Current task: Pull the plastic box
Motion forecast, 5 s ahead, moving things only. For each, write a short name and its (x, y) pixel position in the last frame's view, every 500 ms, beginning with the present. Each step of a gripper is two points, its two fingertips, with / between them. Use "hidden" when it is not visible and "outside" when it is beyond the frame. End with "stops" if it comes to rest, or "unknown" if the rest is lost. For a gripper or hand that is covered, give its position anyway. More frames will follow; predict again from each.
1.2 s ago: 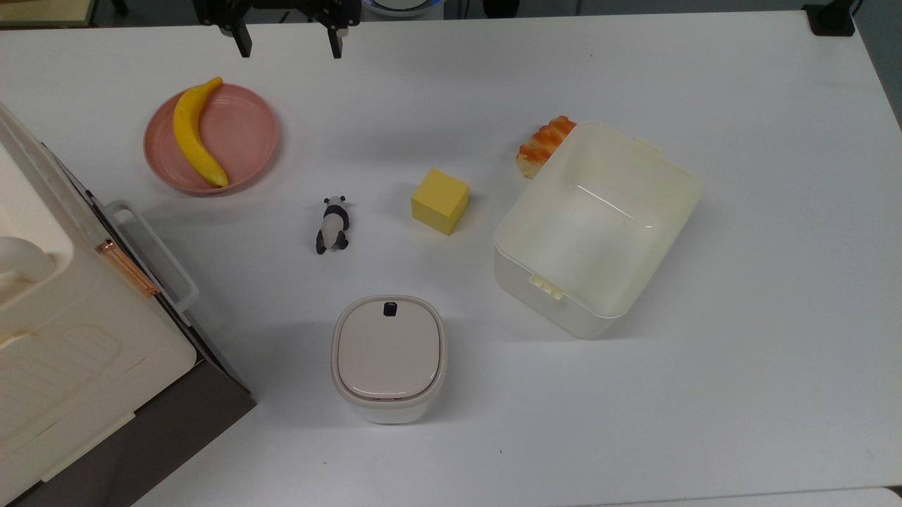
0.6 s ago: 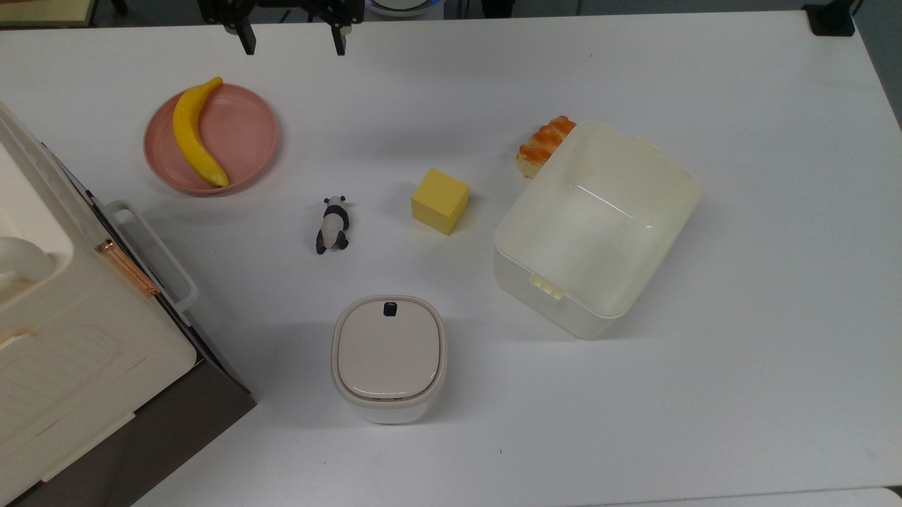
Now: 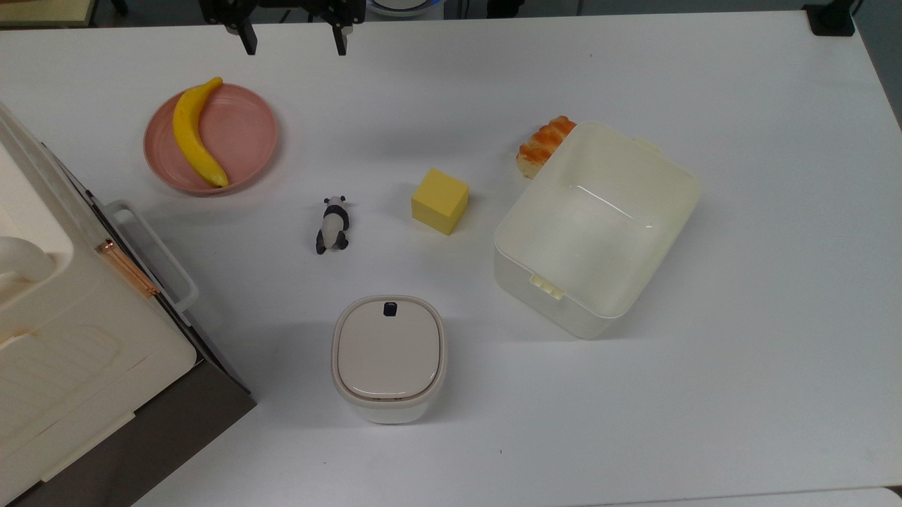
translucent plastic box: (596, 227) (596, 227) (596, 227) (596, 227) (596, 227) (596, 227) (582, 220) (561, 215) stops
orange-topped bread roll: (547, 148) (547, 148) (547, 148) (547, 148) (547, 148) (547, 148) (538, 144) hidden hidden (527, 137) (527, 137)
gripper: (256, 50)/(338, 50) (294, 52)/(374, 48) (409, 113)/(481, 87) (510, 186)/(564, 143) (544, 208)/(585, 160) (554, 214)/(583, 163) (517, 209)/(542, 157) (483, 212)/(512, 160) (467, 174)/(526, 142) (316, 82)/(395, 74) unknown

